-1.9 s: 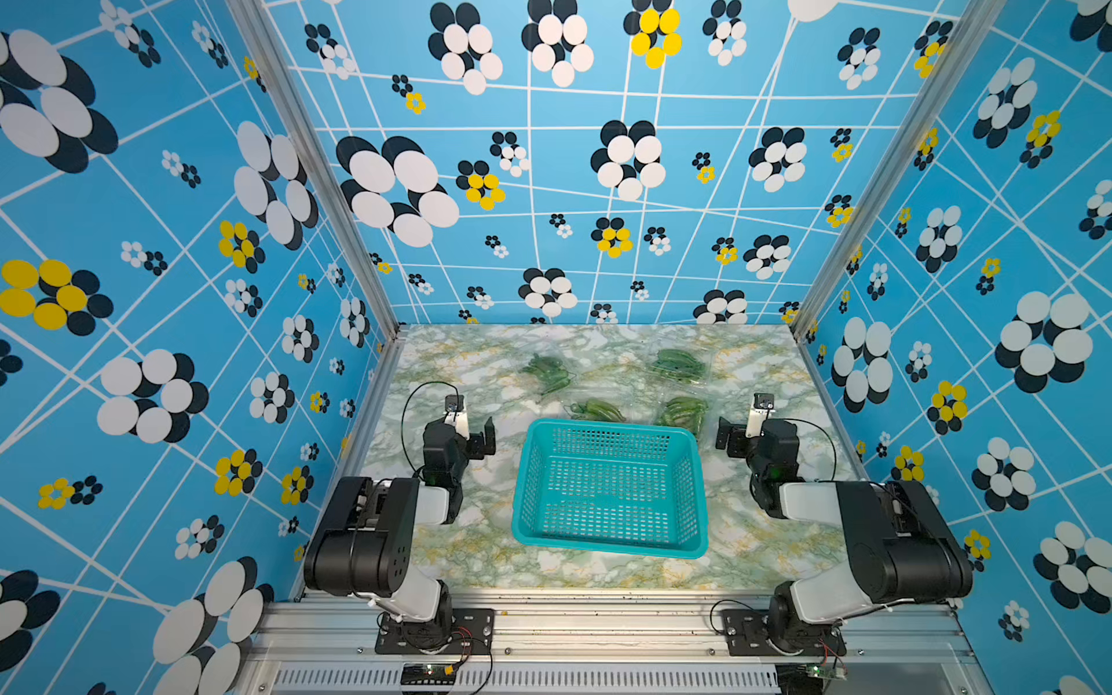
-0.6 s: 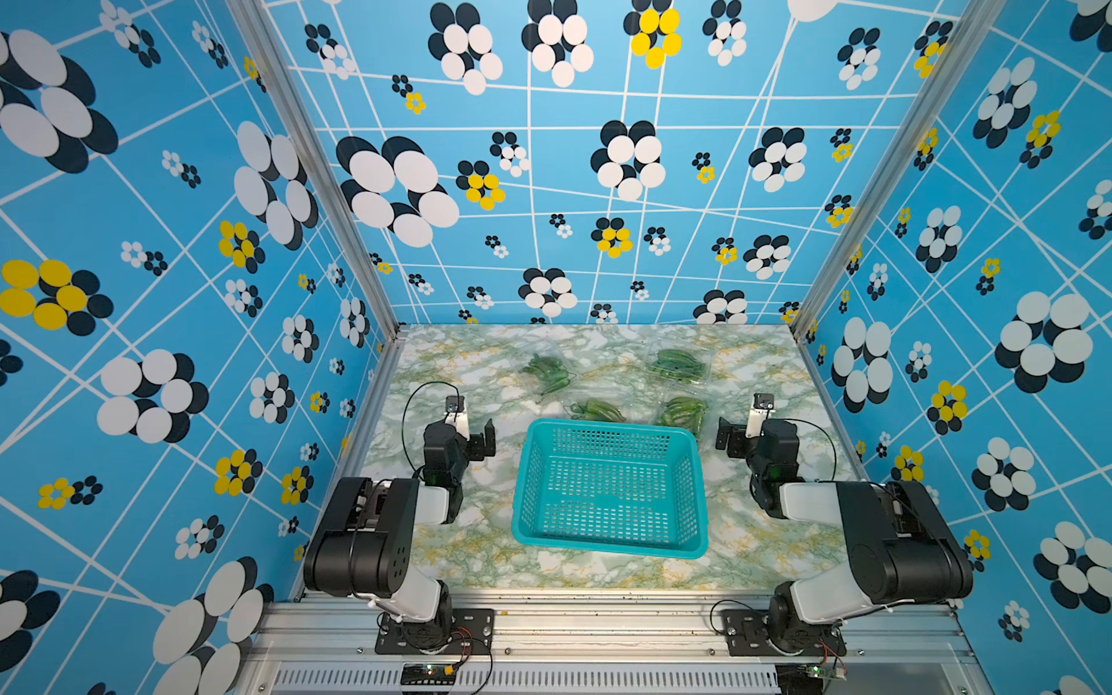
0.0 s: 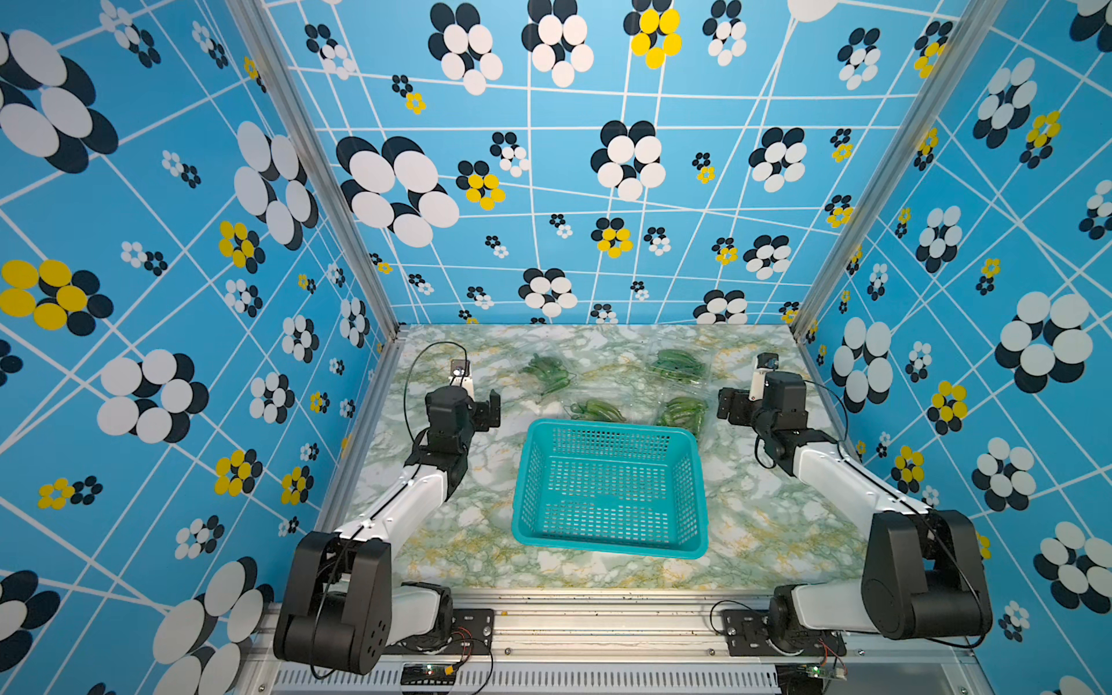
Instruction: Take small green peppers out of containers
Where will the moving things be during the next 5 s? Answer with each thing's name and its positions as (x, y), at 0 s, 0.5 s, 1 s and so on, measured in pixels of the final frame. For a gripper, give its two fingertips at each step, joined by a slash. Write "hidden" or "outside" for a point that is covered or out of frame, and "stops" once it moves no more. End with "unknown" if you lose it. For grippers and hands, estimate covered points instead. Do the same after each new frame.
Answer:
teal plastic basket: (610, 485) (610, 485) (610, 485) (610, 485) (601, 486) (612, 496) (644, 497) (680, 490) (713, 470) (739, 460) (770, 464)
clear container of green peppers: (683, 415) (683, 415) (683, 415) (683, 415) hidden hidden hidden (690, 403) (695, 391) (695, 383) (695, 382)
robot's left gripper: (449, 391)/(493, 392) (478, 426)/(519, 421) (489, 438)/(528, 431) (492, 438)/(531, 431) (509, 448)/(547, 442) (532, 470)/(559, 469) (564, 482)/(582, 482) (598, 475)/(609, 474) (632, 463)/(641, 460) (653, 464)/(663, 461) (687, 475)/(701, 472)
robot's right gripper: (720, 393)/(759, 398) (666, 423)/(699, 411) (629, 429)/(652, 406) (620, 437)/(638, 413) (623, 445)/(637, 428) (644, 457)/(653, 446) (665, 451)/(682, 437) (679, 425)/(706, 409) (703, 434)/(738, 429) (714, 471)/(748, 477) (729, 465)/(767, 475)

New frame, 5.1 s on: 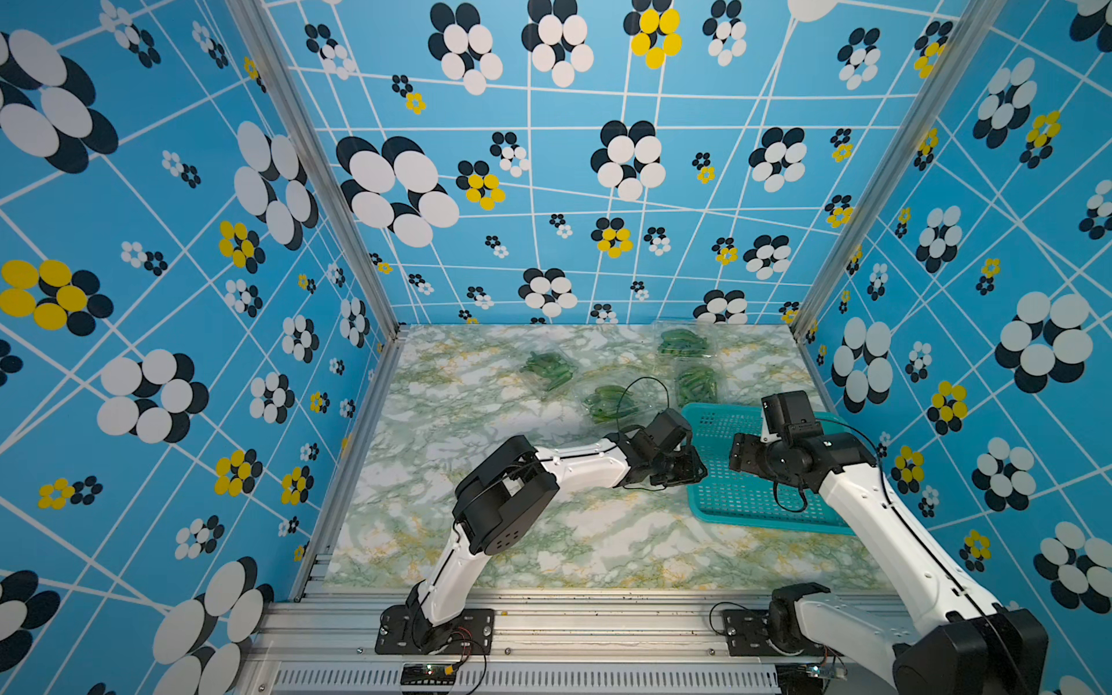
clear container of green peppers: (610, 405) (610, 405) (610, 405) (610, 405) (610, 405) (610, 405) (596, 412) (587, 426) stops
small green pepper: (612, 405) (612, 405) hidden (612, 405) (612, 405) (612, 405) (598, 412) (589, 426) stops
robot's left gripper: (693, 475)/(707, 473) (704, 473)/(729, 469) (674, 455)/(703, 453) (553, 429)/(577, 417) (547, 440)/(569, 428) (552, 435)/(573, 424) (547, 425)/(570, 418) (549, 405)/(575, 406) (536, 417)/(562, 418) (548, 424)/(571, 425) (562, 411)/(584, 410)
robot's right gripper: (733, 455)/(770, 465) (728, 419)/(764, 428) (714, 397)/(746, 405) (645, 375)/(675, 377) (623, 367)/(651, 368) (615, 386)/(642, 387) (608, 413)/(635, 414) (609, 437)/(639, 434) (596, 404)/(623, 391) (588, 411)/(606, 391) (603, 424)/(620, 408)

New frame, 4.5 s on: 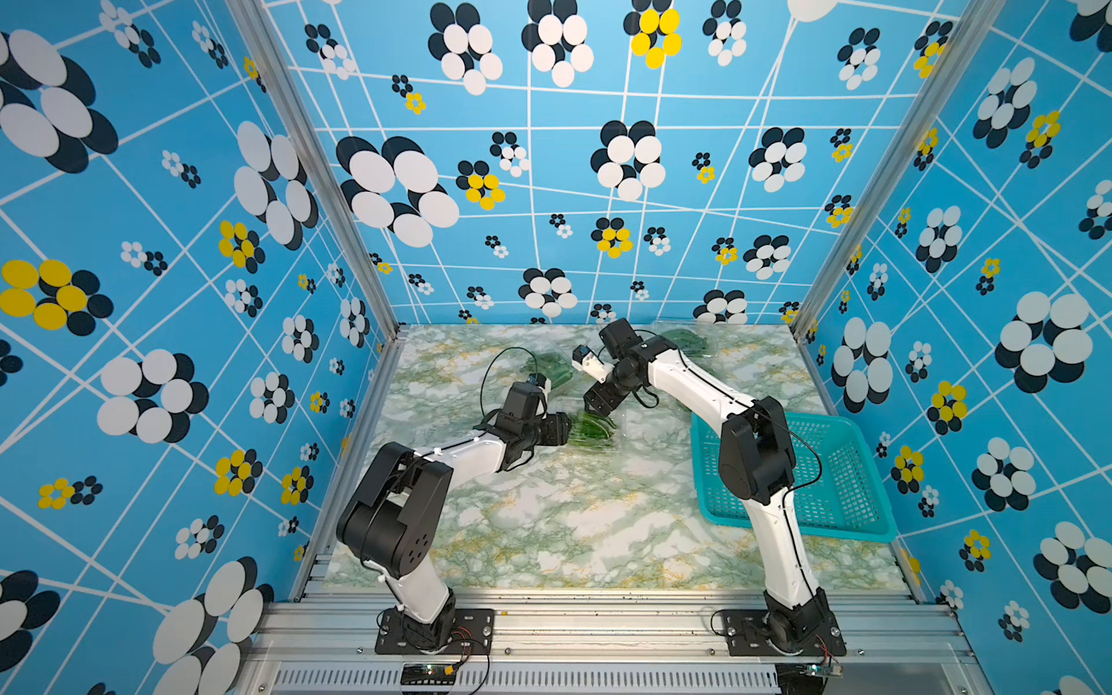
robot's right gripper: (588, 411)/(606, 391) (603, 424)/(620, 408) (616, 426)/(636, 410) (610, 407)/(631, 394) (605, 413)/(624, 403) (602, 418)/(619, 408) (599, 423)/(616, 414) (598, 423)/(614, 414) (597, 424)/(613, 415) (590, 429)/(605, 420) (590, 432)/(609, 420)

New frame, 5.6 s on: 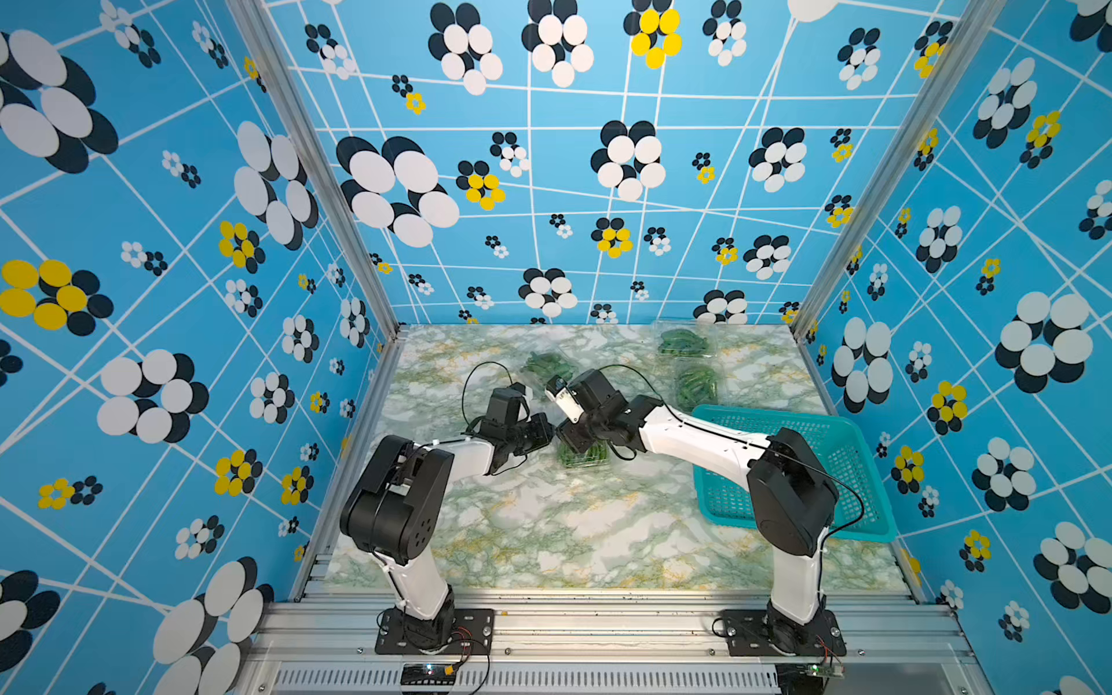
robot's right gripper: (559, 434)/(577, 417) (552, 444)/(573, 425) (548, 448)/(571, 428) (541, 461)/(564, 439) (538, 460)/(561, 439) (543, 451)/(563, 435) (542, 450)/(560, 436) (552, 444)/(552, 444) (565, 435)/(565, 435) (597, 404)/(597, 404) (606, 412)/(624, 404)

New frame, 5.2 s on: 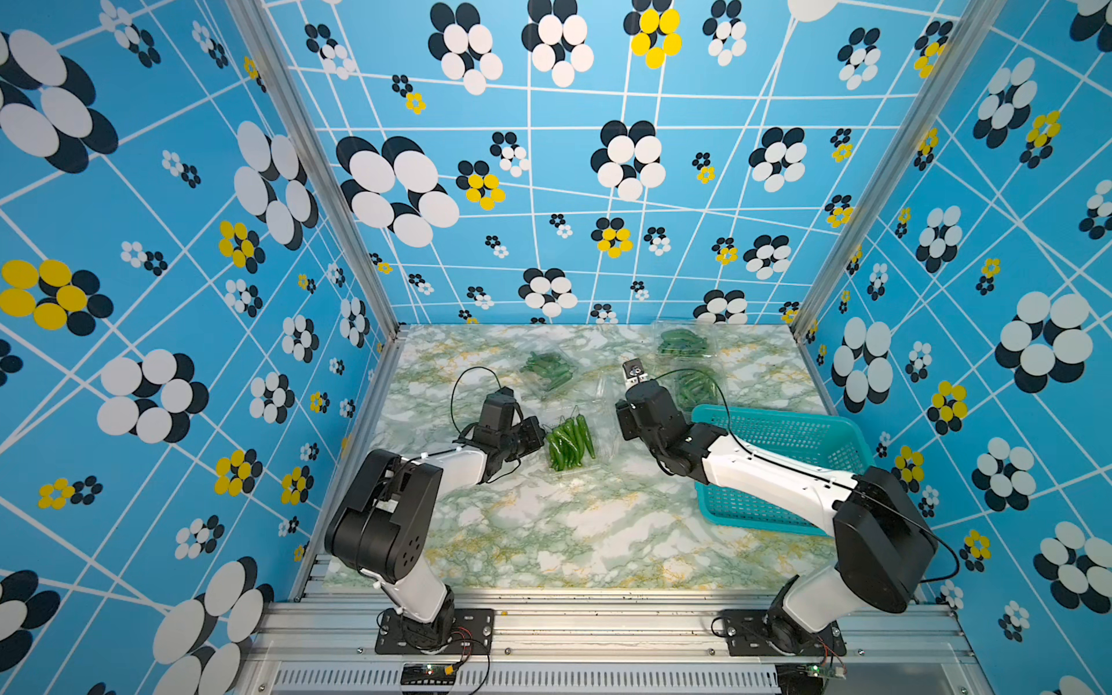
small green pepper: (572, 443) (570, 445) (570, 447) (570, 447) (570, 447) (570, 447) (602, 409) (693, 387) hidden (735, 396) hidden
robot's left gripper: (544, 433)/(544, 433) (542, 431)/(544, 429) (537, 431)/(548, 426) (520, 429)/(532, 424) stops
robot's right gripper: (622, 401)/(643, 395) (618, 401)/(643, 392) (572, 423)/(591, 410) (565, 441)/(582, 429) (563, 446)/(575, 437) (568, 445)/(571, 443) (604, 412)/(608, 410) (708, 395)/(713, 397) (759, 422)/(763, 425) (744, 442)/(748, 446) (716, 430)/(736, 451)

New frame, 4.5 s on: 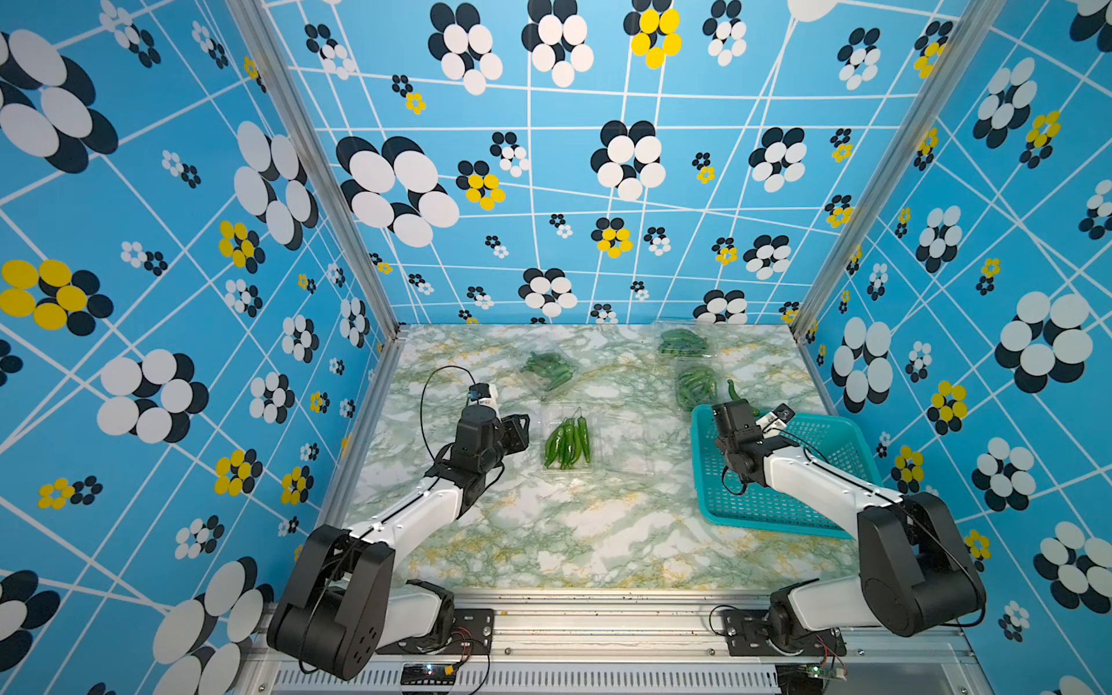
teal plastic basket: (789, 471) (786, 468) (759, 448) stops
small green pepper: (735, 396) hidden hidden hidden (716, 412) (716, 412) (716, 412) (716, 412) hidden hidden hidden
robot's left gripper: (515, 422)/(528, 418) (515, 423)/(528, 419) (515, 423)/(529, 419) (516, 423)/(529, 419) (520, 427)/(533, 424) (525, 427)/(538, 424) (527, 429)/(540, 425) (528, 428)/(541, 425) (528, 428)/(541, 425) (580, 431)/(591, 435) (608, 447)/(619, 453)
robot's right gripper: (744, 442)/(748, 446) (716, 430)/(736, 451) (690, 411)/(712, 428) (668, 388)/(695, 396) (584, 420)/(601, 417) (566, 436)/(581, 431) (563, 437)/(575, 433) (562, 437)/(566, 436) (569, 424)/(572, 423) (637, 404)/(641, 404) (718, 401)/(722, 403)

